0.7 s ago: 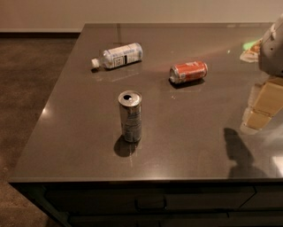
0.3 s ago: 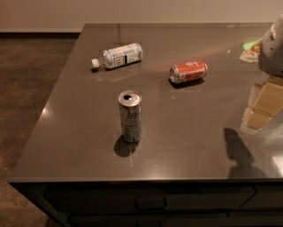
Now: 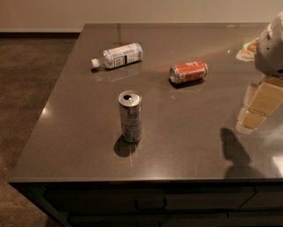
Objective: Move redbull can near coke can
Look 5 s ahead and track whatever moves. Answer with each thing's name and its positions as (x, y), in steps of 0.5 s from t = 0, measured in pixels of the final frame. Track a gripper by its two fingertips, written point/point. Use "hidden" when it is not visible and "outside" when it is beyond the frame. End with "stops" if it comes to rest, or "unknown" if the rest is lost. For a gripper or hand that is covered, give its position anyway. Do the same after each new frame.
silver Red Bull can: (130, 117) (130, 117) (130, 117) (130, 117) (130, 117) (130, 117) (130, 117) (130, 116) (130, 114) (146, 97) (165, 81)
robot gripper: (241, 130)/(237, 57) (217, 134)/(214, 60) (188, 139)/(190, 68) (162, 142)/(168, 75) (145, 140)/(155, 79) (136, 140)/(148, 80) (126, 140)/(141, 81) (120, 130)/(132, 88) (118, 117)/(127, 93) (133, 98)/(143, 76) (153, 80)/(162, 61)

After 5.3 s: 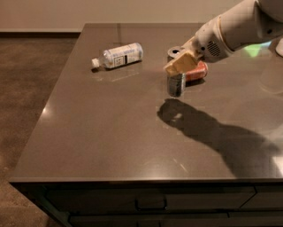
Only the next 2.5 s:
silver Red Bull can: (176, 72) (181, 69) (184, 69) (186, 70) (187, 71) (189, 72)
red Coke can: (188, 73) (188, 73) (188, 72) (188, 72) (187, 70) (183, 65)
robot gripper: (165, 69)/(174, 53) (171, 66)/(179, 52) (174, 65)/(183, 52) (177, 66)/(185, 53) (178, 67)/(187, 55) (177, 75)/(193, 50)

